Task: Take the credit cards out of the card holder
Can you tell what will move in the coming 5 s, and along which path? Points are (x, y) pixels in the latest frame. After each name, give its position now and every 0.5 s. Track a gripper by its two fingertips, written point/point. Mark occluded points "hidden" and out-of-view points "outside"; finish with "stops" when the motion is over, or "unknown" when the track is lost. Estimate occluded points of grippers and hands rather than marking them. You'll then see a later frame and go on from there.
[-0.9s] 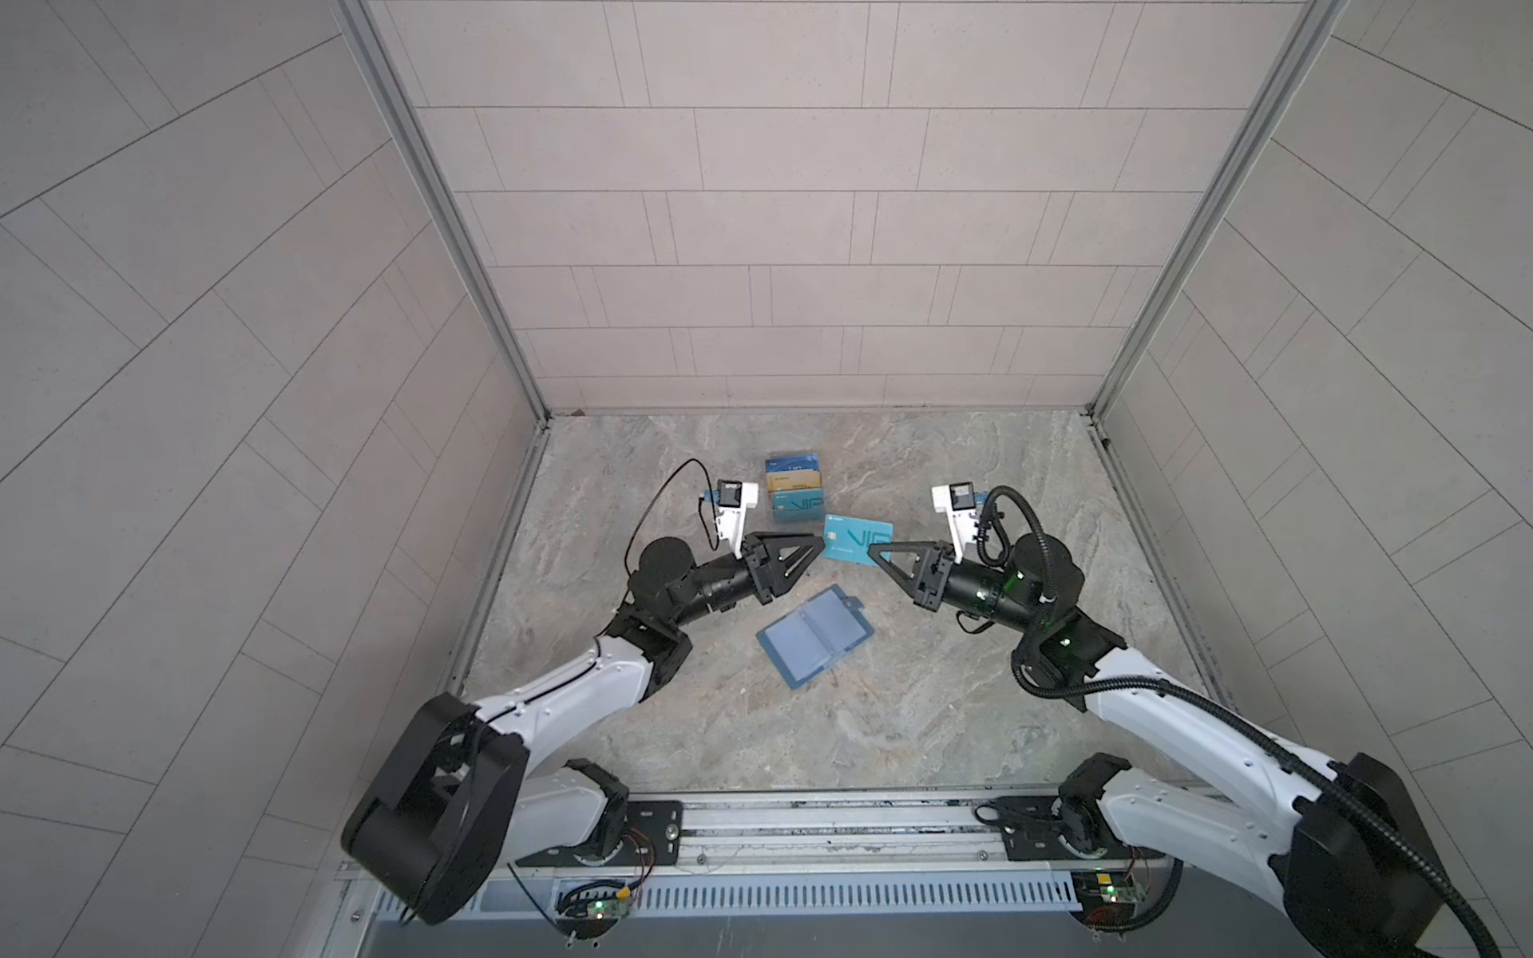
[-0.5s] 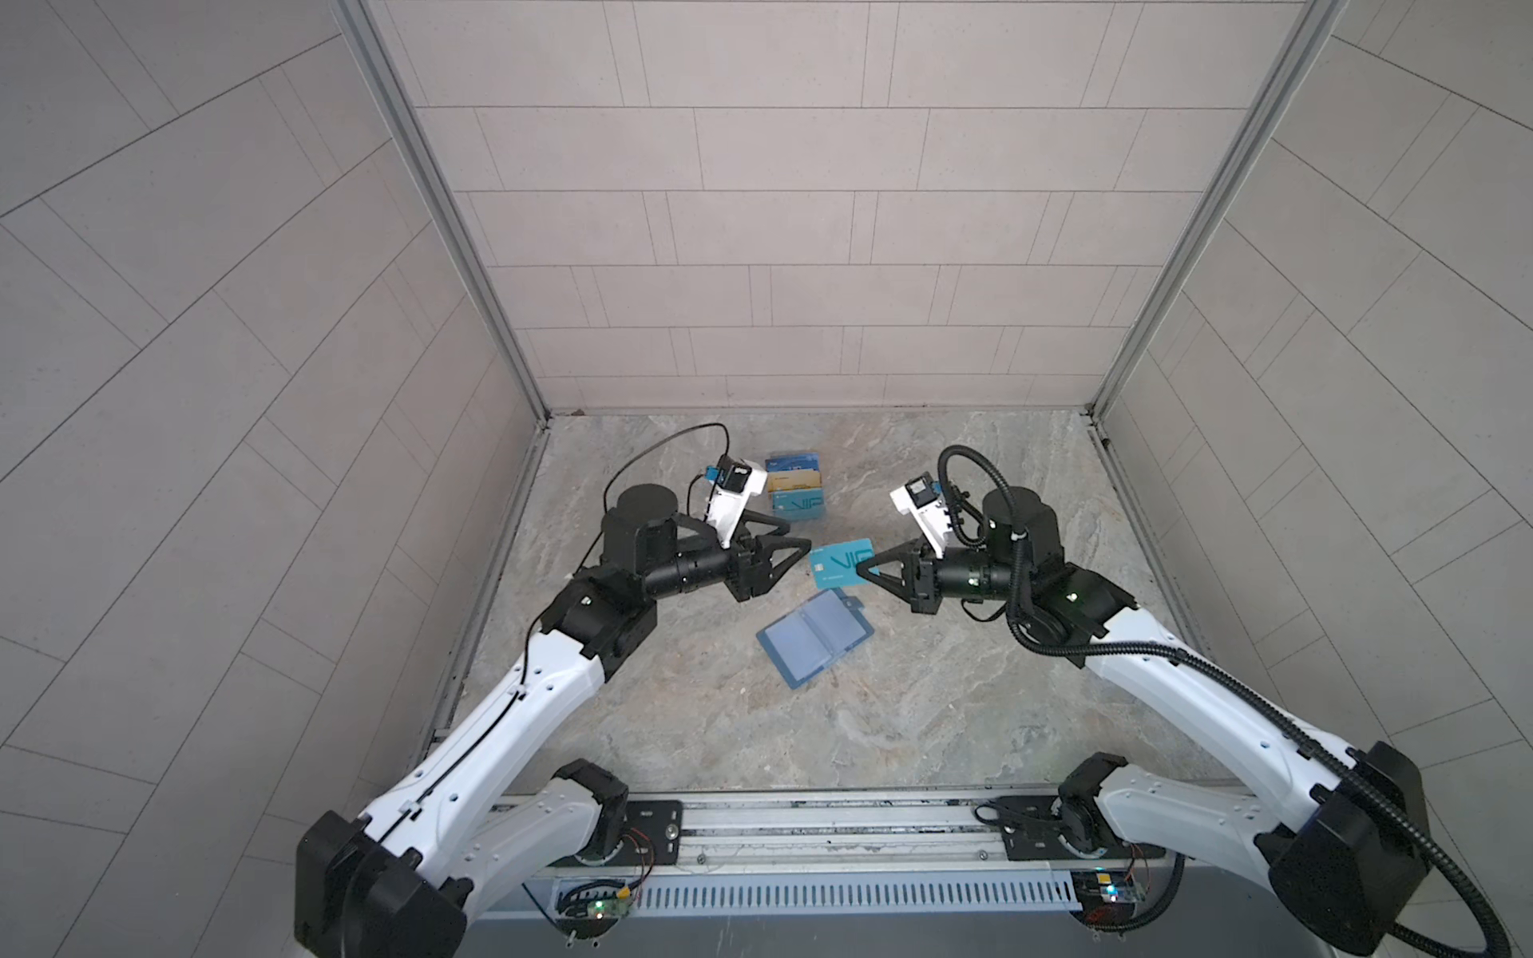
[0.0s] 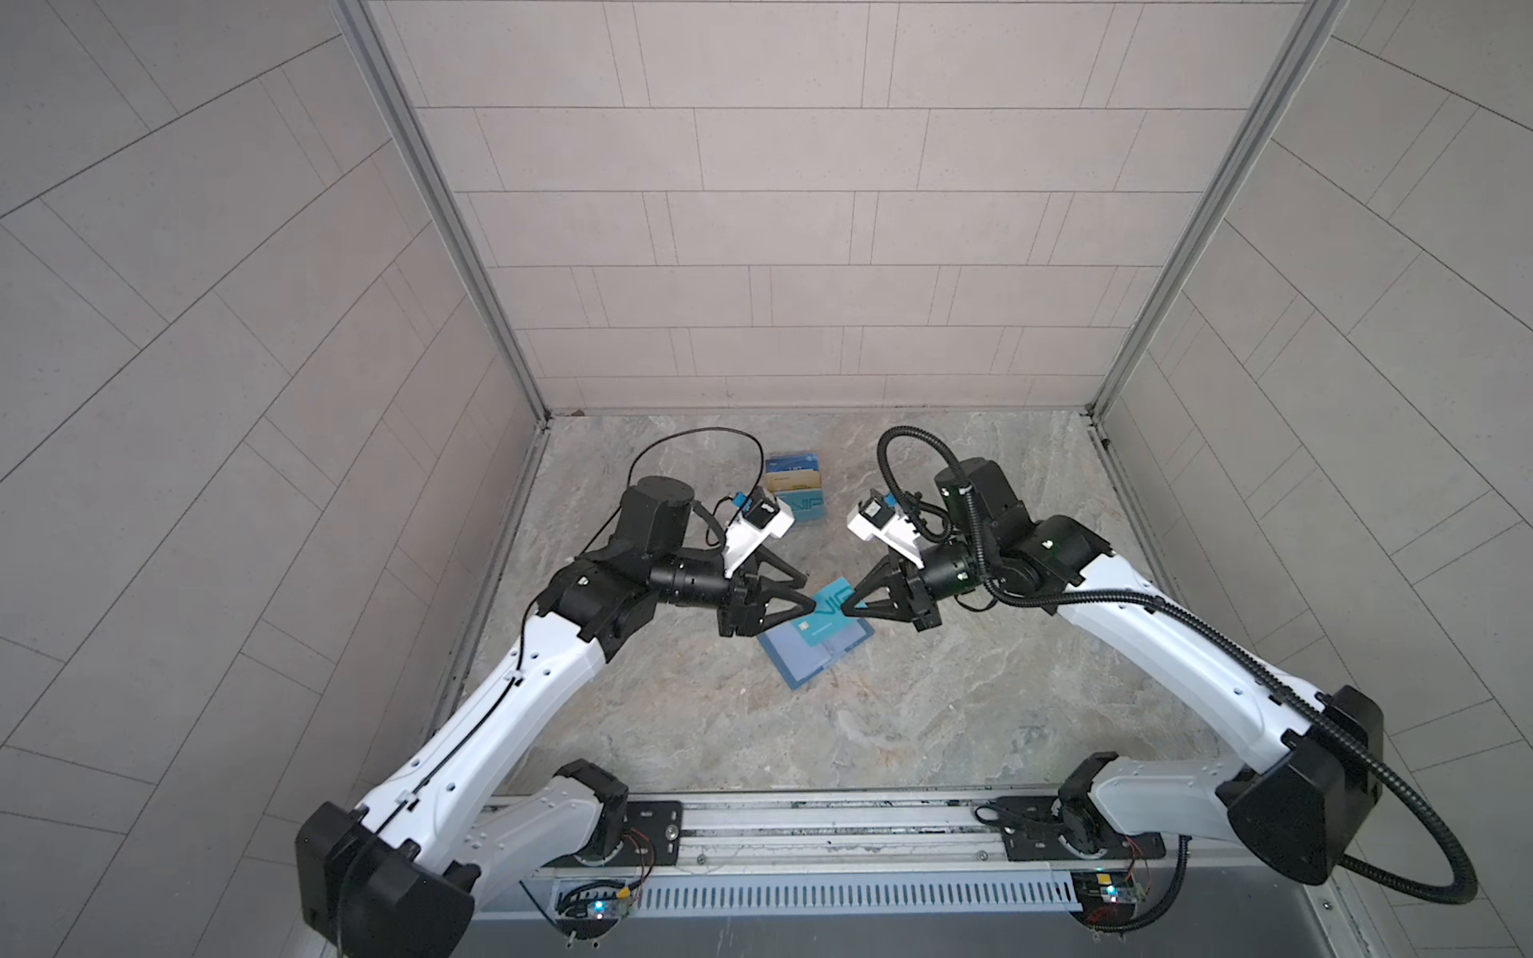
teal credit card: (829, 608) (824, 632) (823, 630) (816, 623) (793, 571) (790, 505) (796, 490) (798, 498) stops
left gripper: (814, 606)/(805, 580) (810, 626)/(803, 601) (812, 632)/(808, 614) (809, 621)/(810, 616) (790, 570)/(792, 566) (788, 503)/(790, 498) (792, 488)/(792, 483) (795, 494)/(795, 489) (797, 498)/(797, 493) stops
right gripper: (841, 611)/(841, 606) (838, 632)/(838, 627) (838, 630)/(838, 625) (835, 627)/(836, 619) (844, 619)/(858, 588) (862, 604)/(882, 577) (880, 589)/(902, 567) (887, 583)/(909, 563) stops

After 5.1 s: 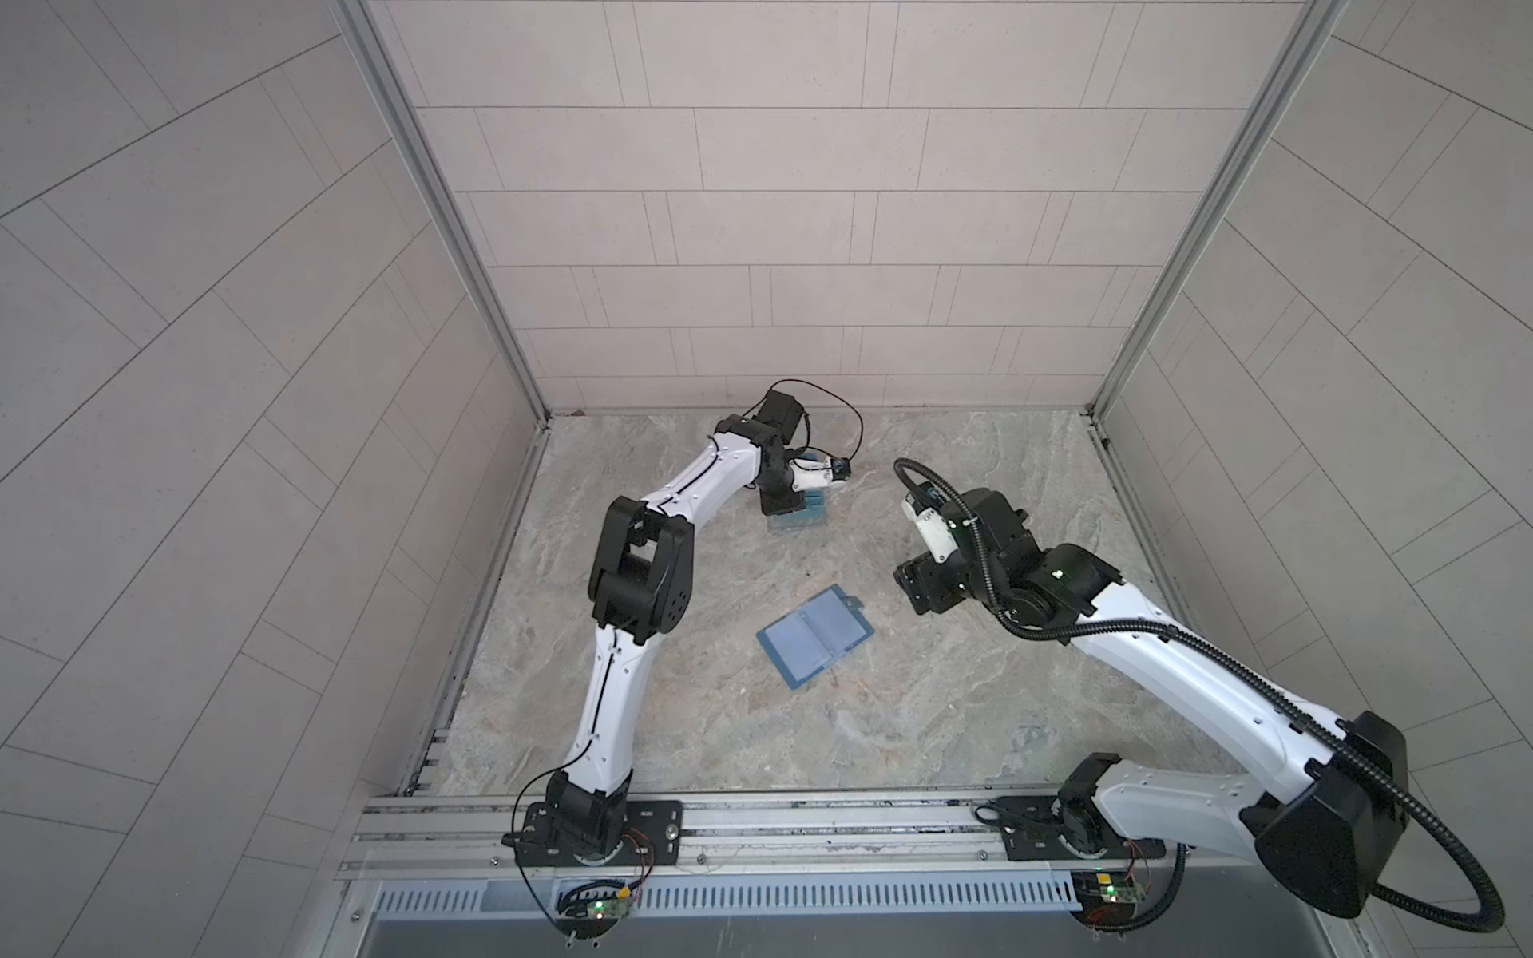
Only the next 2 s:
left gripper: (800, 505)/(800, 498) (798, 496)/(796, 487) (786, 493)/(786, 479) (720, 530)/(731, 505) (680, 601)/(685, 570)
right gripper: (893, 577)/(915, 560) (896, 576)/(916, 559) (901, 570)/(922, 555) (928, 537)/(960, 531) (989, 525)/(1028, 525)

